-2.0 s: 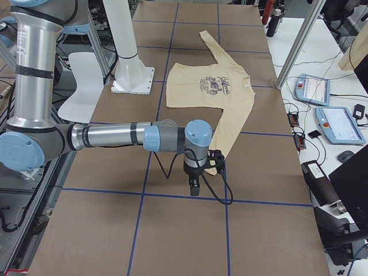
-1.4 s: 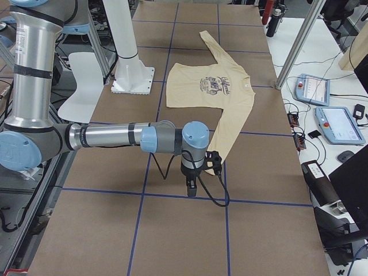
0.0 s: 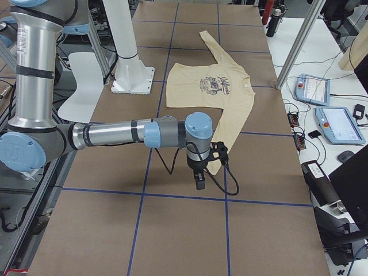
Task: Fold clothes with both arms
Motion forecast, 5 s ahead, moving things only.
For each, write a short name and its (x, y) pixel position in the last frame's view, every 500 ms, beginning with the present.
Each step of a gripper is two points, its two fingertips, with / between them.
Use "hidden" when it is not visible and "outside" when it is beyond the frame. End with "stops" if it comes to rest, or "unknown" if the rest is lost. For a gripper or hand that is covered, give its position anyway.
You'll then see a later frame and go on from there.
robot's right gripper: (198, 166)/(202, 185) (203, 157)/(208, 176) (206, 157)/(210, 175) (213, 163)/(216, 180) (213, 164)/(216, 178) (211, 165)/(214, 177) (210, 166)/(213, 176) (210, 168)/(212, 175) (214, 165)/(214, 165) (225, 135)/(225, 135) (234, 96)/(234, 96)

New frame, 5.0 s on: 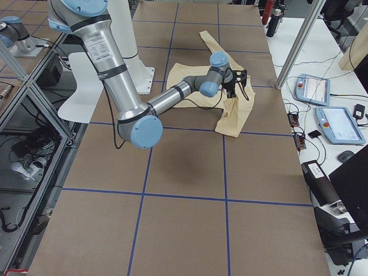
robot's left gripper: outside outside outside outside outside outside/(208, 2) (209, 10)/(203, 15) (207, 20)/(204, 25) (205, 27)/(204, 31) (206, 30)/(205, 33) (207, 31)/(206, 33)
robot's right gripper: (234, 95)/(234, 95) (236, 60)/(236, 60) (236, 42)/(236, 42) (234, 34)/(233, 37) (238, 31)/(234, 40) (234, 54)/(231, 63) (228, 85)/(229, 96) (224, 109)/(227, 122) (222, 112)/(226, 126) stops

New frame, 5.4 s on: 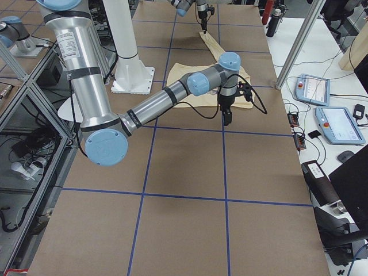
robot's left gripper: (206, 32)/(205, 34) (205, 33)/(204, 35) (205, 34)/(205, 34) (208, 32)/(208, 32) (215, 31)/(215, 32) (216, 41)/(217, 41) (222, 55)/(222, 55) (218, 77)/(218, 77) (214, 87)/(214, 87) (209, 88)/(210, 93) (202, 73)/(201, 80)
robot's right gripper: (222, 111)/(226, 125) (222, 110)/(226, 124) (222, 109)/(225, 123) (222, 108)/(225, 122) (222, 108)/(225, 122) (222, 108)/(225, 122) (222, 108)/(225, 122) (222, 108)/(225, 122) (222, 108)/(225, 122) (221, 106)/(224, 120) (216, 97)/(216, 110)

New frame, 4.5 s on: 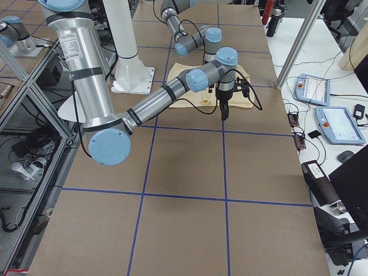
robot's left gripper: (209, 89)/(210, 93) (203, 74)/(202, 81) (193, 57)/(190, 63) (186, 58)/(182, 62) (177, 62)/(175, 67) (176, 64)/(175, 68) (176, 66)/(175, 69) stops
robot's right gripper: (222, 106)/(224, 120) (216, 98)/(216, 111) (201, 90)/(199, 102) (183, 88)/(180, 99) (179, 88)/(176, 98) (179, 88)/(176, 99) (179, 88)/(176, 99) (178, 89)/(175, 100) (173, 93)/(170, 104) (169, 102)/(168, 109) (169, 104)/(168, 109)

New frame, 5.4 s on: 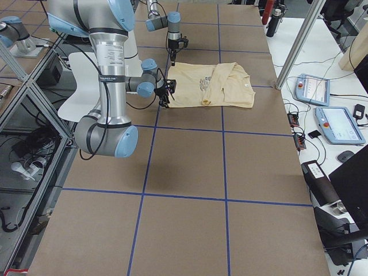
yellow long-sleeve shirt: (210, 86) (210, 86) (209, 85) (200, 81) (192, 78) (194, 80) (196, 82) stops
robot's left gripper: (174, 66)/(174, 67) (173, 66)/(173, 66) (173, 66)/(173, 66) (170, 62)/(170, 62) (158, 42)/(158, 42) (166, 43)/(166, 43) (190, 44)/(189, 44) (203, 51)/(203, 51) (209, 60)/(209, 61) (208, 55)/(208, 59) (195, 55)/(193, 61)
robot's right gripper: (169, 103)/(168, 108) (169, 104)/(168, 107) (169, 106)/(169, 106) (168, 95)/(168, 95) (150, 68)/(150, 68) (161, 67)/(161, 67) (191, 72)/(191, 72) (206, 80)/(206, 80) (214, 93)/(214, 93) (217, 91)/(215, 96) (217, 87)/(213, 97)

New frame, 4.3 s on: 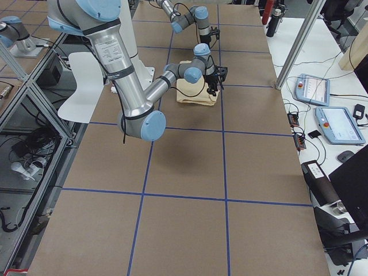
yellow long-sleeve shirt: (197, 84) (197, 84) (197, 84) (197, 84) (197, 84) (197, 84) (199, 80) (202, 76) (207, 74) (212, 72) (216, 71)
robot's left gripper: (209, 58)/(209, 61) (201, 53)/(199, 59) (188, 59)/(186, 63) (183, 64)/(182, 66) (181, 65)/(181, 66) (183, 64)/(183, 64) (199, 55)/(199, 55) (227, 56)/(227, 57) (237, 54)/(236, 56) (230, 48)/(226, 54) (229, 48)/(226, 53)
robot's right gripper: (216, 93)/(215, 96) (217, 87)/(213, 97) (217, 87)/(213, 97) (216, 86)/(213, 97) (216, 86)/(212, 97) (215, 86)/(212, 97) (215, 86)/(211, 97) (214, 85)/(211, 96) (214, 84)/(211, 95) (217, 76)/(213, 86) (212, 78)/(209, 85)

